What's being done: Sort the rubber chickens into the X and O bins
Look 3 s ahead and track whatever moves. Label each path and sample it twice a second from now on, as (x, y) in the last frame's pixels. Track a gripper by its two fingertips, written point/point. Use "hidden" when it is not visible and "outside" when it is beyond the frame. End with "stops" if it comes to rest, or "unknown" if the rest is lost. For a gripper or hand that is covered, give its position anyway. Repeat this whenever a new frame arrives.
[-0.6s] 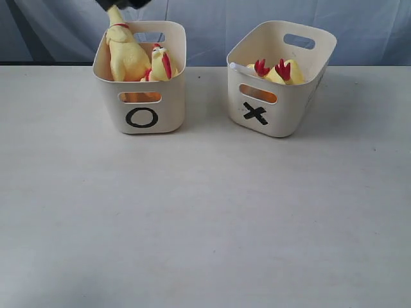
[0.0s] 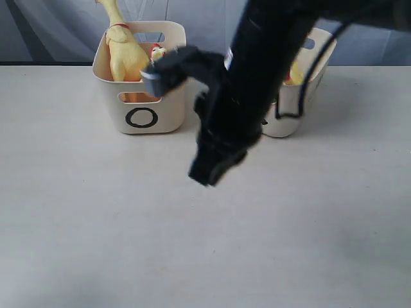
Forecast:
robot's right gripper: (204, 175)/(204, 175) (385, 213)/(385, 213) outside outside outside stops

